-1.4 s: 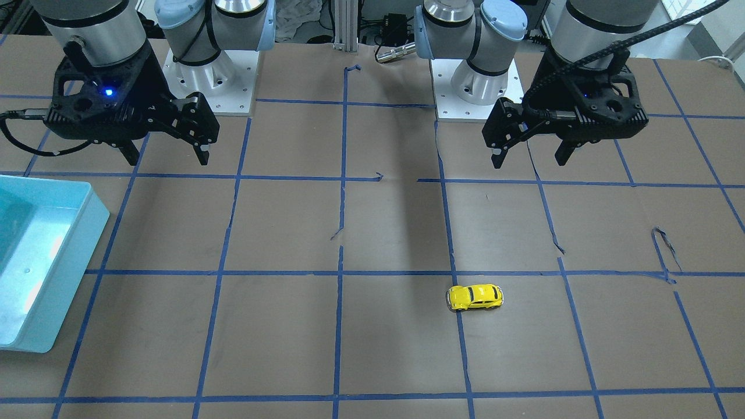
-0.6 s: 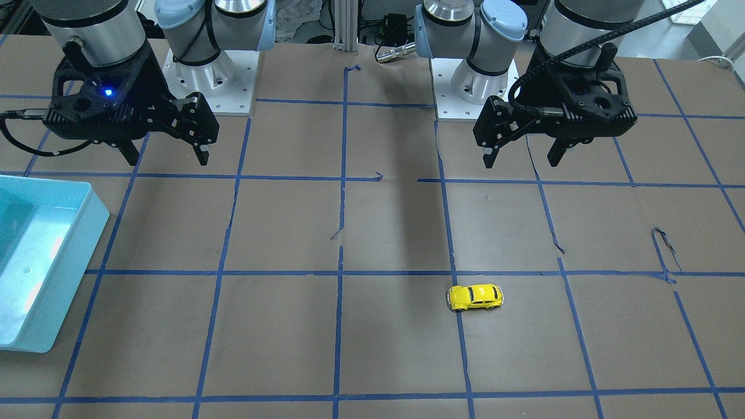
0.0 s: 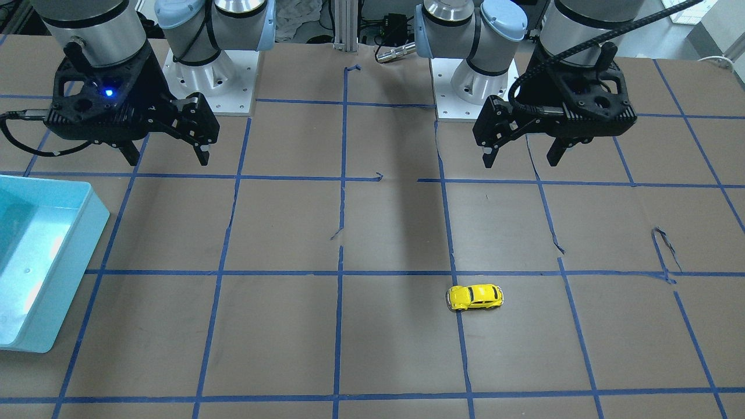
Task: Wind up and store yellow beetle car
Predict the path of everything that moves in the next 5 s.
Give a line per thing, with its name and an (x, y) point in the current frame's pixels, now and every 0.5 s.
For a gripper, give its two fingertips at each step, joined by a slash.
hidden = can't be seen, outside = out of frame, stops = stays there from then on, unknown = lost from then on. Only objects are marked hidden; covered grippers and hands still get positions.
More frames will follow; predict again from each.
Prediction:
robot's left gripper: (547, 163)/(489, 165) (549, 168)/(491, 171) (548, 169)/(490, 172) (546, 168)/(488, 170) (542, 176)/(482, 167) (519, 218)/(471, 190) (501, 270)/(477, 230) (486, 300)/(481, 258) (479, 309)/(476, 268) (483, 316)/(477, 277) (486, 311)/(479, 272)

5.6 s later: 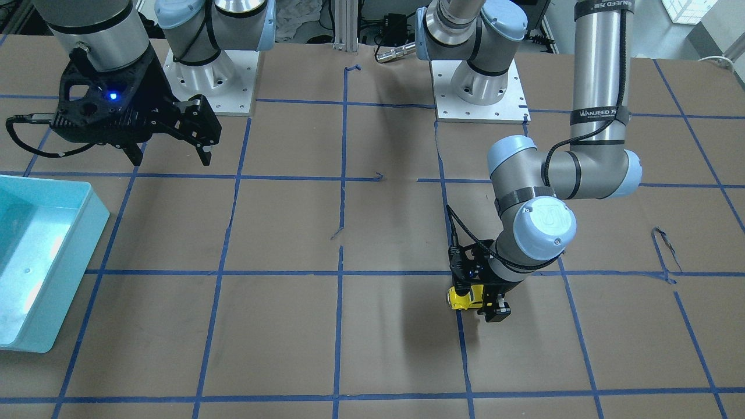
yellow beetle toy car: (475, 297) (474, 295) (475, 294) (482, 294) (495, 294) (508, 294) (521, 294) (533, 294) (483, 296) (399, 298) (301, 301)
robot's left gripper: (482, 310)/(474, 273) (479, 305)/(473, 279) (479, 301)/(476, 282) (483, 301)/(480, 282) (495, 302)/(492, 283) (509, 302)/(506, 283) (526, 302)/(522, 284) (539, 302)/(535, 283) (545, 302)/(540, 282) (552, 311)/(541, 271) (552, 311)/(541, 271)

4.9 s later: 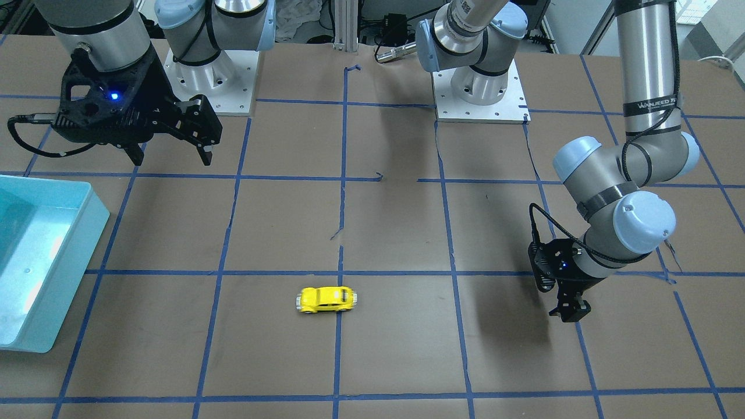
yellow beetle toy car: (326, 299) (123, 310) (98, 312) (100, 313) (101, 313) (101, 313) (101, 313) (101, 313) (101, 313) (96, 308) (86, 298)
robot's left gripper: (553, 311)/(541, 271) (549, 311)/(536, 271) (533, 296)/(512, 254) (530, 261)/(495, 222) (527, 216)/(476, 193) (528, 185)/(472, 174) (542, 174)/(485, 167) stops
robot's right gripper: (206, 160)/(144, 161) (206, 160)/(144, 160) (206, 161)/(144, 162) (201, 170)/(139, 185) (174, 202)/(126, 238) (131, 245)/(100, 291) (104, 278)/(86, 326) (108, 294)/(95, 340) (112, 293)/(102, 333) (107, 299)/(101, 325) (101, 297)/(94, 319)

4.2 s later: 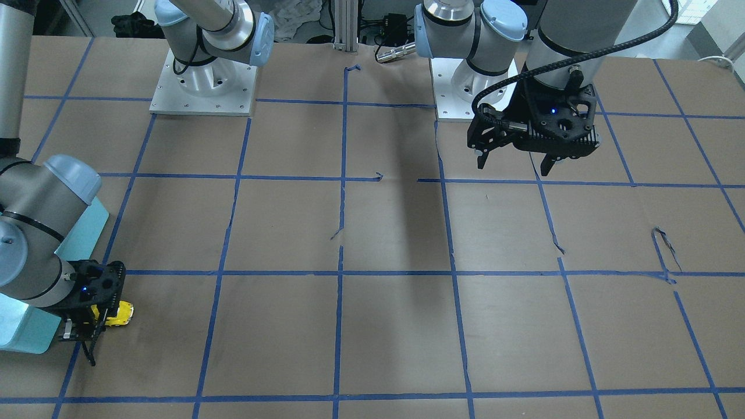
yellow beetle toy car: (101, 313) (92, 303) (82, 294) (72, 284) (24, 265) (16, 263) (22, 266) (28, 269) stops
robot's right gripper: (109, 295)/(101, 329) (106, 301)/(101, 323) (98, 291)/(91, 314) (81, 273)/(72, 297) (27, 253)/(16, 276) (5, 250)/outside (26, 254)/(19, 275) (28, 244)/(16, 280) (7, 223)/outside outside outside

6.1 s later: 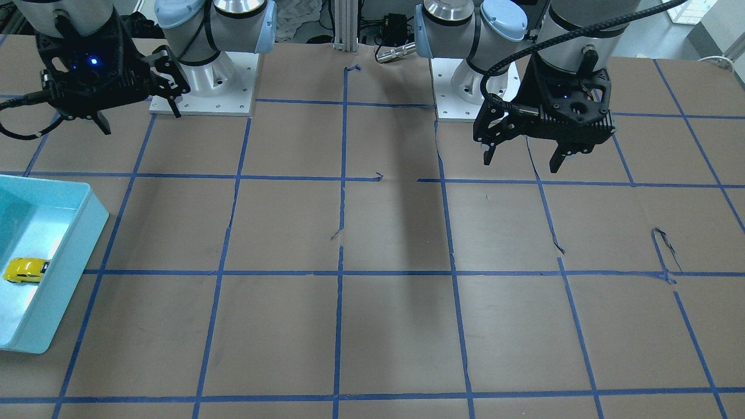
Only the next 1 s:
robot's right gripper: (174, 114)/(109, 130) (200, 135)/(135, 134) (206, 144)/(141, 142)

